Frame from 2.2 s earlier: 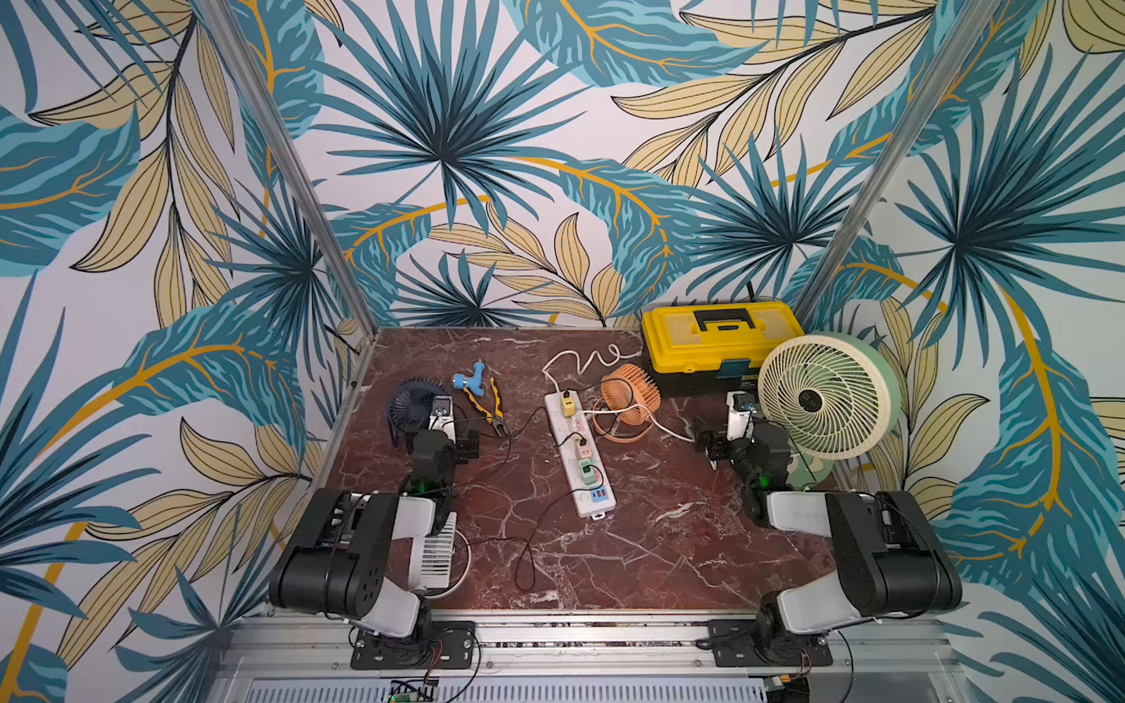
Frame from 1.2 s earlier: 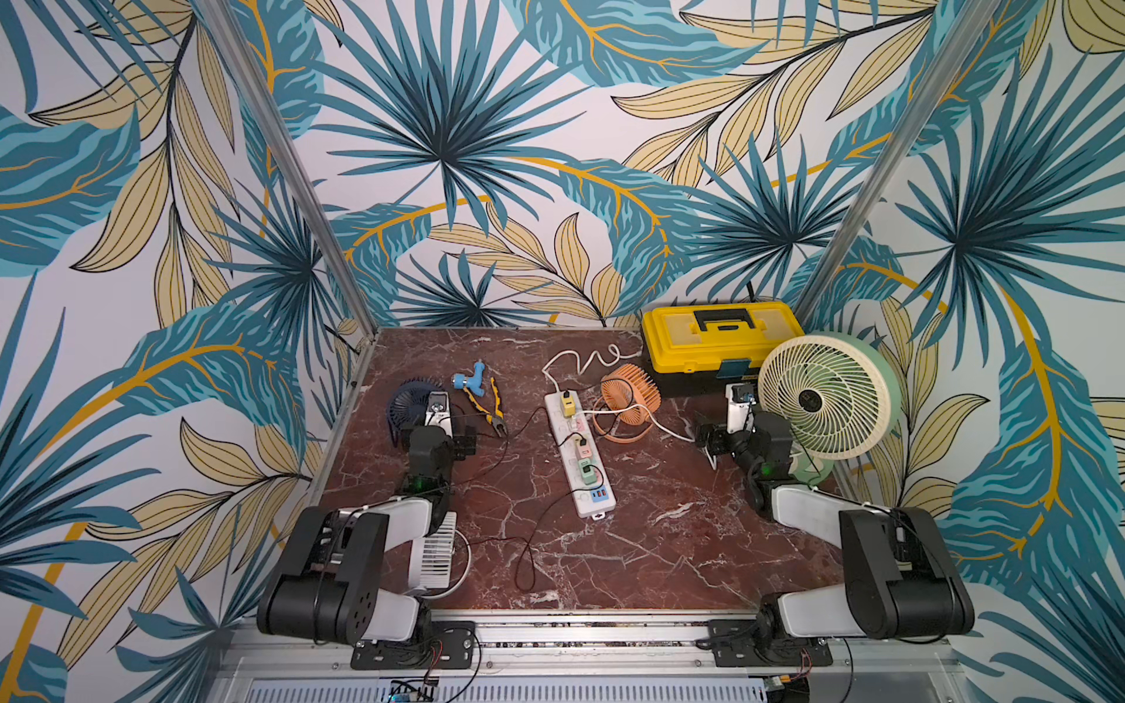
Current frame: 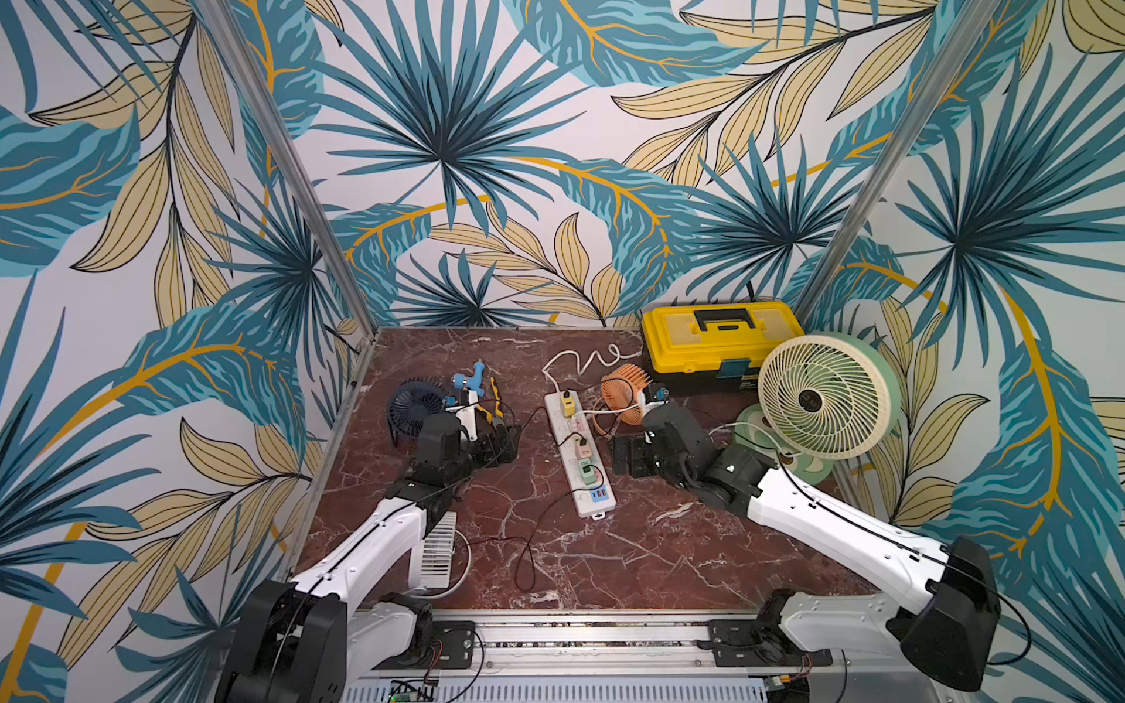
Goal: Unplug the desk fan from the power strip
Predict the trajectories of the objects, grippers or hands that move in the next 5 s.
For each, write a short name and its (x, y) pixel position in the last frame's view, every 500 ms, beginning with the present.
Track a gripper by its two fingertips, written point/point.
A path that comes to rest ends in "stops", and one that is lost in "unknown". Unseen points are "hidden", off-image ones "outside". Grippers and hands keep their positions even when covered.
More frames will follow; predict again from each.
robot's left gripper: (485, 433)/(520, 429) (514, 455)/(542, 450) (526, 462)/(552, 455) (536, 467)/(560, 460) (539, 468)/(563, 461) (554, 467)/(567, 463) (564, 467)/(572, 465) stops
robot's right gripper: (609, 444)/(654, 438) (572, 453)/(606, 446) (575, 468)/(604, 461) (576, 474)/(597, 469) (580, 475)/(594, 471) stops

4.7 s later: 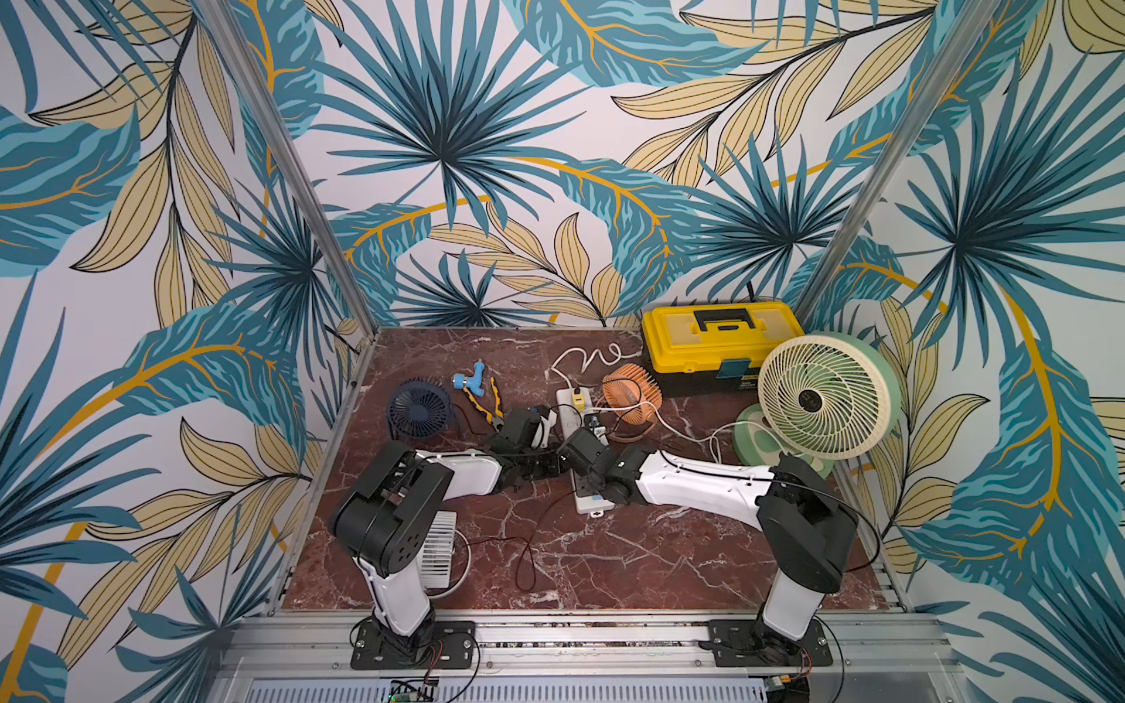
green plug adapter: hidden hidden hidden (585, 499) (545, 524) (547, 534) stops
robot's left gripper: (568, 464)/(575, 462) (568, 463)/(575, 462) (565, 463)/(575, 461) (566, 453)/(578, 452) (555, 444)/(567, 444) (547, 442)/(559, 441) (547, 443)/(560, 441) (552, 446)/(563, 443) (557, 453)/(568, 450) stops
robot's right gripper: (587, 471)/(600, 469) (584, 468)/(598, 465) (593, 466)/(607, 464) (578, 494)/(590, 491) (542, 529)/(552, 525) (541, 539)/(554, 534) (556, 520)/(581, 511) (584, 467)/(613, 462) (576, 449)/(602, 445) stops

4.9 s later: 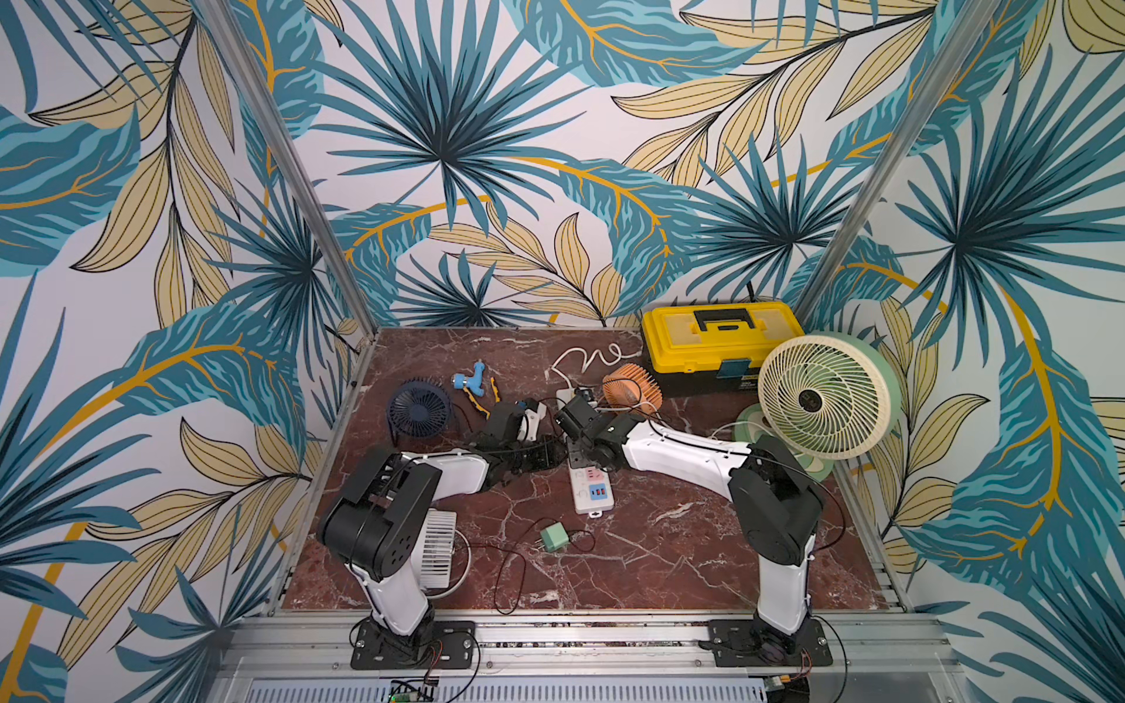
robot's left gripper: (561, 455)/(572, 452) (568, 459)/(579, 456) (569, 456)/(576, 454) (570, 454)/(575, 453) (570, 455)/(576, 454) (571, 455)/(577, 454) (570, 455)/(577, 454) (562, 448)/(570, 447) (513, 404)/(523, 403) (489, 407)/(500, 404) (481, 407)/(493, 404)
robot's right gripper: (581, 448)/(594, 446) (581, 448)/(594, 446) (582, 444)/(595, 443) (581, 445)/(594, 443) (582, 447)/(595, 444) (582, 447)/(595, 444) (584, 446)/(597, 444) (584, 434)/(597, 432) (554, 440)/(567, 437) (501, 454)/(512, 452) (490, 449)/(501, 447)

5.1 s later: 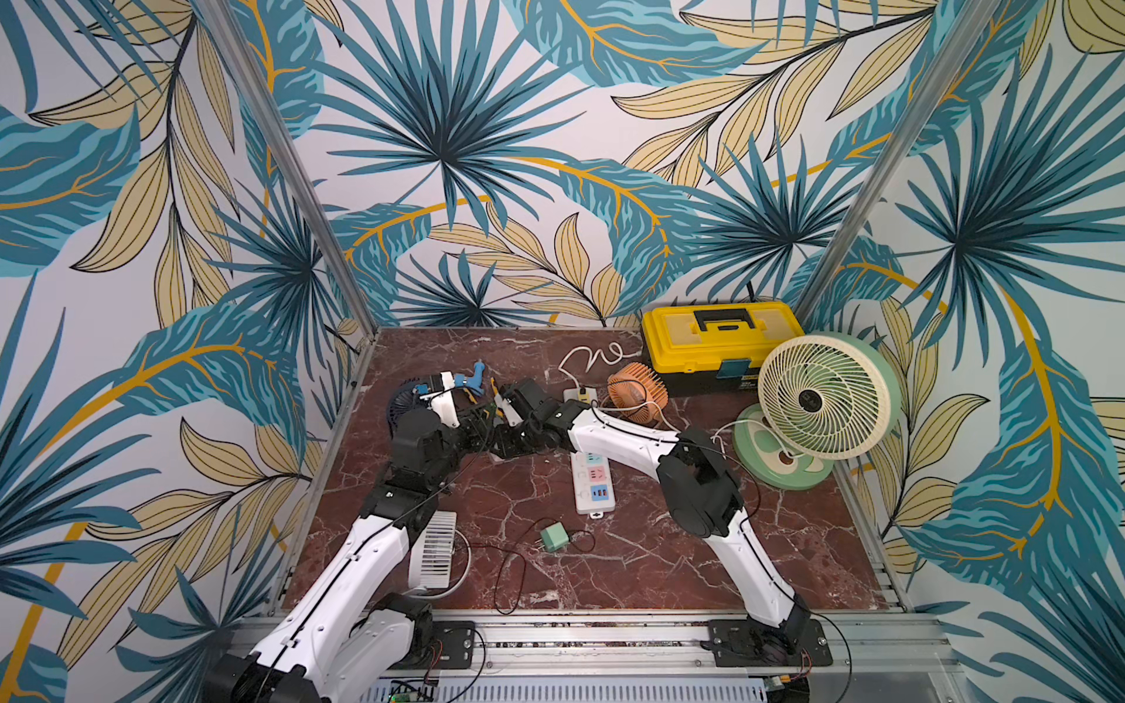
pink plug adapter: (499, 455) (517, 471) stops
robot's left gripper: (482, 407)/(493, 404) (489, 409)/(501, 407) (520, 414)/(529, 410) (553, 433)/(562, 430) (565, 447)/(573, 442) (567, 446)/(575, 440) stops
robot's right gripper: (490, 448)/(503, 446) (503, 442)/(526, 437) (553, 406)/(580, 402) (576, 422)/(596, 419) (579, 420)/(595, 419) stops

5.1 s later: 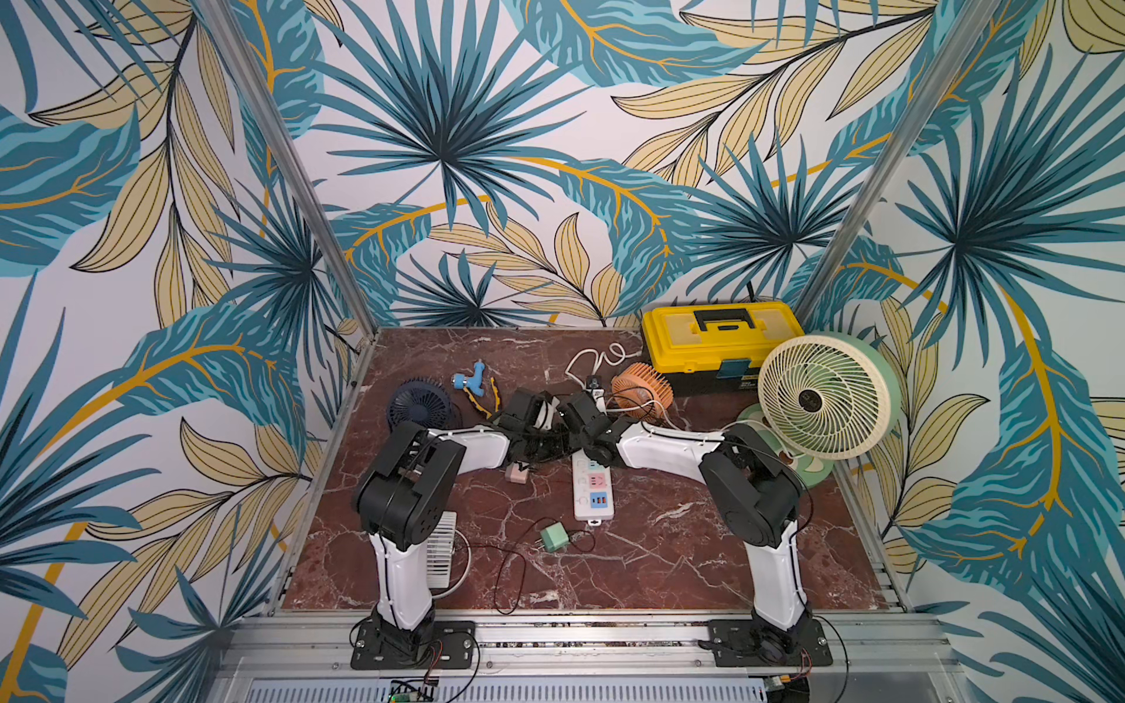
robot's right gripper: (586, 421)/(593, 421) (587, 422)/(593, 422) (584, 421)/(590, 421) (582, 420)/(588, 421) (589, 420)/(596, 420) (593, 414)/(599, 414) (593, 427)/(600, 427) (632, 438)/(639, 438) (689, 451)/(696, 453) (697, 458)/(704, 461) (684, 457)/(704, 463)

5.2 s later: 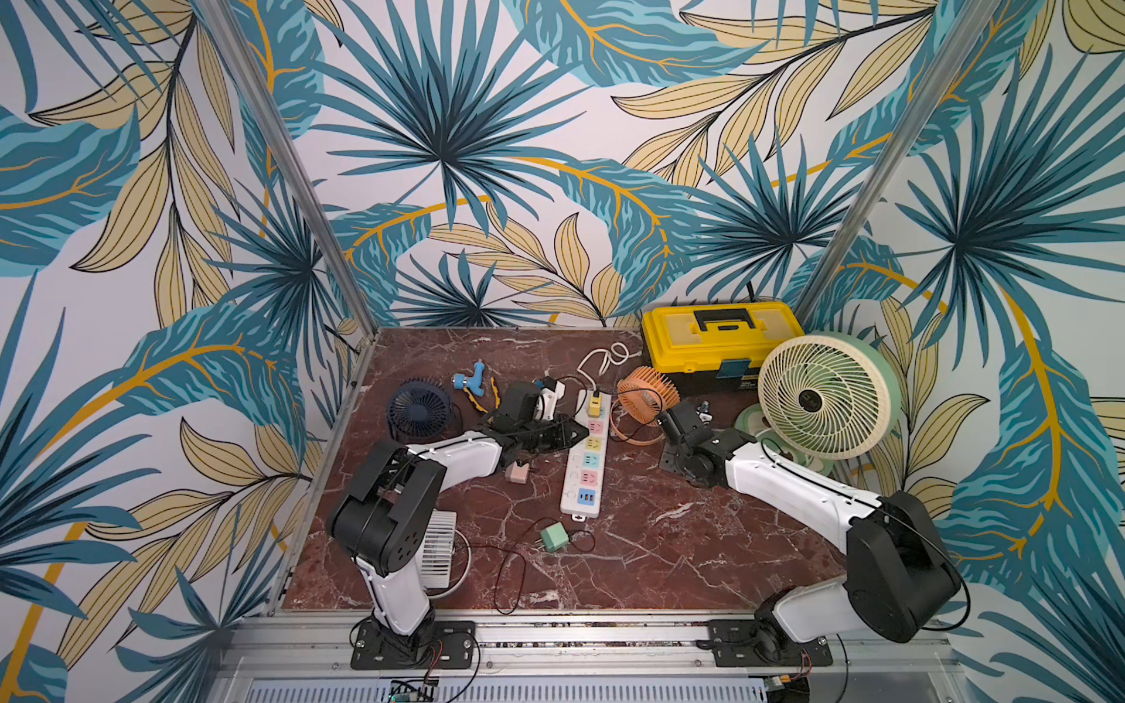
robot's left gripper: (583, 434)/(588, 432) (582, 439)/(586, 438) (580, 440)/(585, 438) (581, 443)/(586, 442) (583, 441)/(588, 440) (585, 446)/(589, 444) (587, 445)/(591, 443) (585, 442)/(590, 440) (584, 440)/(589, 438) (580, 444)/(585, 442) (558, 411)/(563, 410)
robot's right gripper: (671, 455)/(691, 461) (615, 419)/(635, 422) (617, 422)/(639, 425) (605, 405)/(628, 406) (586, 409)/(608, 410) (585, 398)/(603, 399) (590, 396)/(602, 397) (588, 398)/(600, 399) (578, 390)/(590, 390) (587, 387)/(600, 387) (574, 364)/(588, 364)

